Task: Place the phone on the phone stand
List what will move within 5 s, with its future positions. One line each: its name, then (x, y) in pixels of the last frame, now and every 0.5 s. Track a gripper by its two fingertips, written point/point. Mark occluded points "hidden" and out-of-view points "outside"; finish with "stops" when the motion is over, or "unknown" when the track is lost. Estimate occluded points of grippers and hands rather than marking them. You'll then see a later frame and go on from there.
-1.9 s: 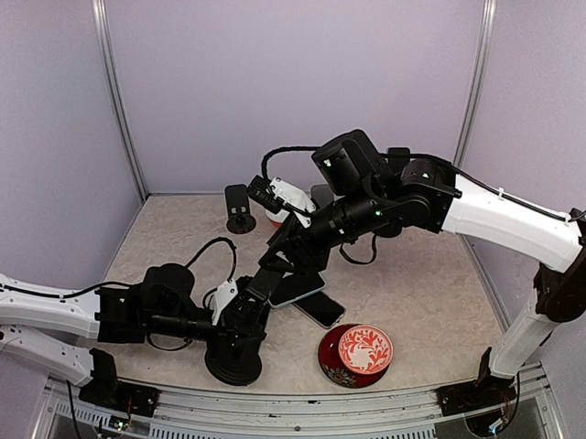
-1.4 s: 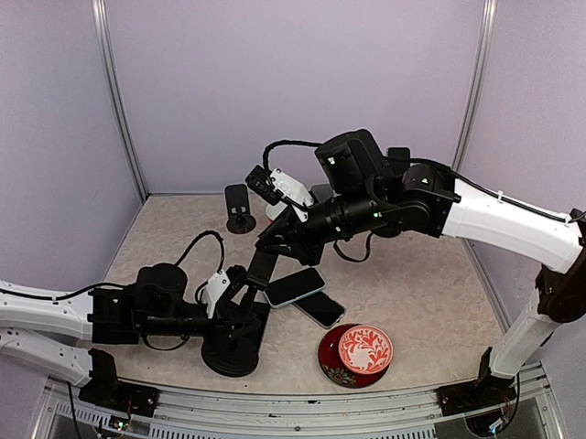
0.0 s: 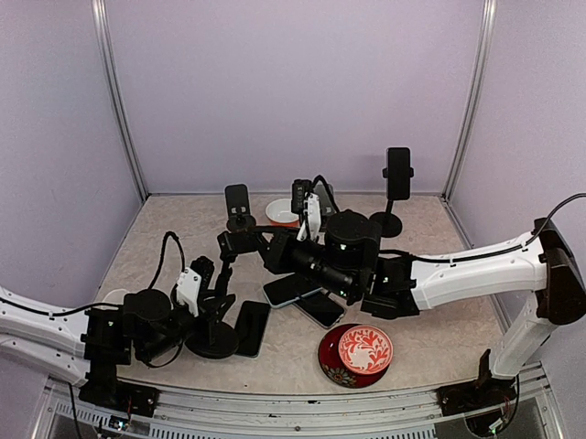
black round-base clamp phone stand: (218, 305) (209, 299) (201, 290) (203, 293) (207, 299) stops
robot's left gripper: (227, 291)/(232, 294) (202, 267)/(235, 279) (167, 259)/(198, 260) (161, 266)/(194, 267) (160, 268)/(193, 269) (160, 270)/(193, 271) (160, 270)/(192, 271) (160, 271)/(192, 271) (163, 268)/(196, 270) (154, 255)/(188, 255) (151, 254)/(185, 256)
robot's right gripper: (249, 232)/(252, 232) (226, 231)/(229, 231) (208, 222)/(211, 221) (207, 234)/(210, 233) (199, 226)/(214, 221) (197, 225)/(219, 219) (195, 226)/(229, 216) (250, 218)/(287, 202) (363, 239)/(401, 232) (345, 278)/(383, 262) (274, 314)/(295, 284)

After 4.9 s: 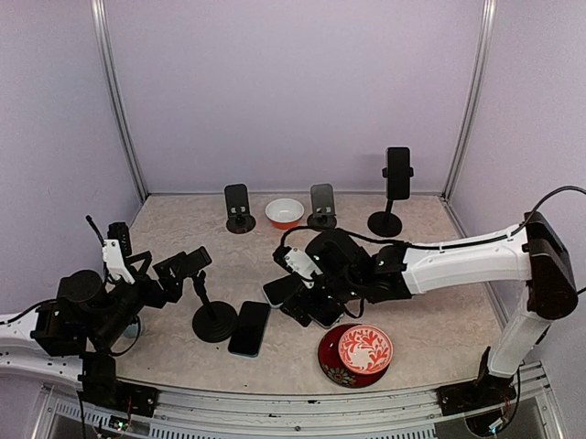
black phone with teal edge: (249, 328) hidden (249, 328) hidden hidden (266, 331) stops
robot's right gripper: (282, 310)/(306, 281) (229, 354)/(242, 317) (215, 339)/(238, 307) (231, 344)/(257, 314) (252, 346)/(283, 319) (258, 348)/(290, 326) (255, 343)/(280, 325) (255, 344)/(278, 326) (248, 344)/(273, 322) (246, 350)/(276, 326) (248, 343)/(279, 323)

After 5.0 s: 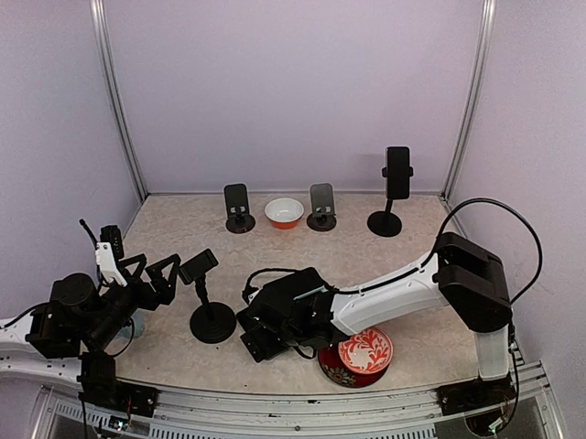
black round-base clamp phone stand: (208, 302) (207, 302) (204, 303) (202, 304) (199, 305) (199, 305) (199, 305) (199, 305) (196, 305) (194, 305) (191, 305)
black phone with teal edge: (263, 333) (262, 333) (259, 333) (258, 333) (255, 335) (255, 335) (255, 335) (255, 335) (251, 337) (248, 338) (244, 339)
robot's left gripper: (145, 256)/(177, 256) (145, 257)/(177, 257) (144, 257)/(177, 257) (147, 262)/(179, 262) (148, 262)/(179, 262) (148, 263)/(179, 263) (148, 263)/(179, 263) (148, 263)/(179, 263) (148, 263)/(179, 263) (148, 265)/(180, 266) (149, 268)/(181, 269)
robot's right gripper: (248, 344)/(279, 323) (243, 340)/(272, 321) (245, 337)/(268, 322) (245, 338)/(267, 323) (243, 340)/(264, 326) (243, 340)/(264, 326) (244, 340)/(264, 326) (244, 340)/(264, 326) (244, 341)/(263, 327) (241, 343)/(260, 329) (240, 344)/(257, 330)

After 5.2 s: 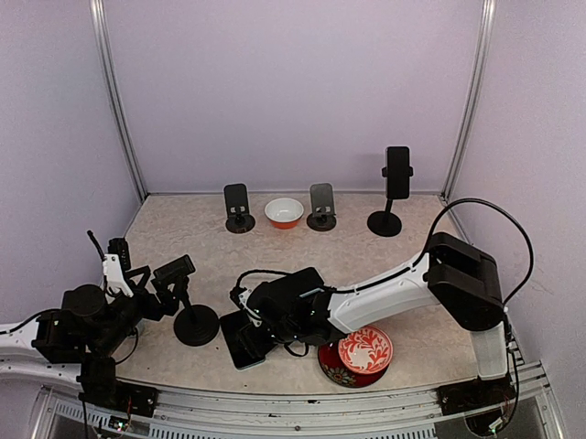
robot's left gripper: (149, 268)/(182, 269) (149, 268)/(181, 269) (149, 268)/(181, 269) (149, 268)/(181, 269) (149, 267)/(181, 269) (149, 267)/(181, 269) (148, 265)/(180, 266) (146, 263)/(177, 262) (144, 261)/(176, 260) (143, 259)/(174, 258) (140, 252)/(169, 249)
robot's right gripper: (237, 344)/(255, 331) (236, 345)/(253, 332) (241, 346)/(259, 332) (246, 346)/(264, 332) (247, 348)/(269, 328) (240, 335)/(268, 311) (221, 336)/(253, 314) (223, 334)/(256, 317) (212, 330)/(248, 316) (218, 333)/(254, 319) (223, 332)/(251, 320)

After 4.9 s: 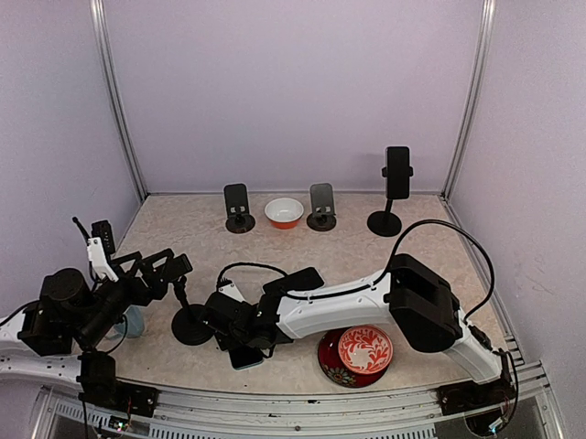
black phone with teal edge: (242, 339) (243, 339) (246, 341) (246, 341) (247, 341) (244, 341) (248, 339) (253, 316) (253, 294) stops
robot's left gripper: (141, 254)/(170, 251) (139, 252)/(169, 248) (145, 249)/(173, 248) (149, 247)/(178, 248) (149, 249)/(177, 249) (149, 249)/(178, 250) (148, 246)/(176, 246) (149, 247)/(177, 248) (161, 249)/(190, 253) stops
robot's right gripper: (223, 332)/(252, 320) (222, 330)/(249, 318) (233, 322)/(261, 308) (212, 321)/(249, 304) (222, 337)/(257, 320) (223, 335)/(250, 323) (228, 334)/(253, 320) (234, 312)/(261, 298) (234, 268)/(265, 255) (232, 277)/(262, 263) (231, 278)/(260, 264)

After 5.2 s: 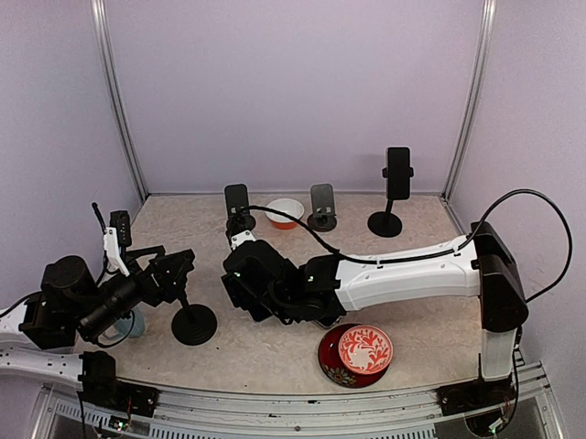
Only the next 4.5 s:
black phone with teal edge: (249, 294) (244, 307) (240, 307) (247, 295) (241, 257) (240, 237) (226, 224) (183, 228) (176, 240) (182, 243)
robot's left gripper: (165, 250)/(192, 253) (168, 251)/(195, 254) (167, 251)/(193, 254) (167, 251)/(194, 255) (164, 251)/(191, 255) (148, 244)/(175, 243) (144, 263)/(170, 257) (151, 275)/(173, 270) (158, 279)/(172, 276) (165, 275)/(171, 273)
robot's right gripper: (229, 279)/(259, 264) (224, 295)/(251, 280) (219, 295)/(246, 280) (223, 289)/(250, 273) (223, 251)/(251, 232) (210, 223)/(239, 203) (209, 222)/(238, 201) (147, 223)/(170, 199) (156, 242)/(177, 219) (159, 241)/(180, 217)

